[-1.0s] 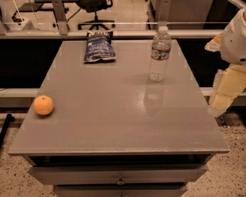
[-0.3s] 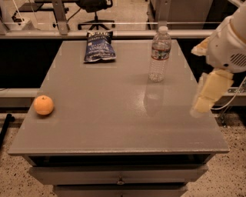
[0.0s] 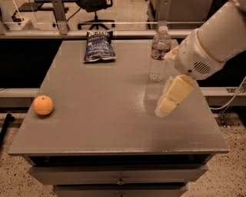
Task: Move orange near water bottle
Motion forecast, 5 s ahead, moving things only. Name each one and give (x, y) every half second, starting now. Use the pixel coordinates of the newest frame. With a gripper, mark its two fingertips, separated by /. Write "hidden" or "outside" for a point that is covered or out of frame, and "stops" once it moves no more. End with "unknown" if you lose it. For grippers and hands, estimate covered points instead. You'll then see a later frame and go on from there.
orange: (44, 105) (44, 105) (44, 105) (44, 105) (44, 105) (44, 105) (44, 105) (44, 105) (43, 104) (47, 102) (67, 94)
robot gripper: (160, 113)/(165, 57) (115, 112)/(129, 61) (98, 109)/(115, 59) (91, 108)/(111, 58) (76, 114)/(97, 67) (59, 122)/(83, 77) (48, 124)/(73, 81) (40, 122)/(62, 85) (34, 112)/(48, 91) (38, 108)/(49, 91) (58, 100)/(68, 84)

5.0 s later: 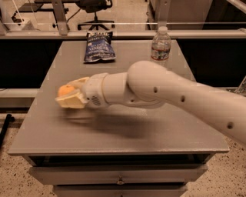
orange: (67, 94) (104, 82) (125, 79) (137, 81) (160, 80) (169, 77) (176, 75) (176, 76) (174, 76) stops
robot gripper: (58, 100)/(68, 84) (95, 88)/(105, 72) (116, 85)/(126, 69) (128, 87)/(138, 71) (151, 85)/(161, 71) (160, 81)/(170, 69) (168, 79)/(177, 67) (168, 79)/(177, 68) (166, 79)/(175, 68) (165, 80)/(174, 68) (162, 87)/(183, 65)

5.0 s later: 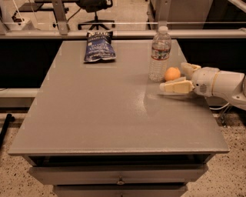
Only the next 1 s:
robot gripper: (162, 87)/(183, 65) (170, 88)/(193, 58) (190, 79)/(211, 45)

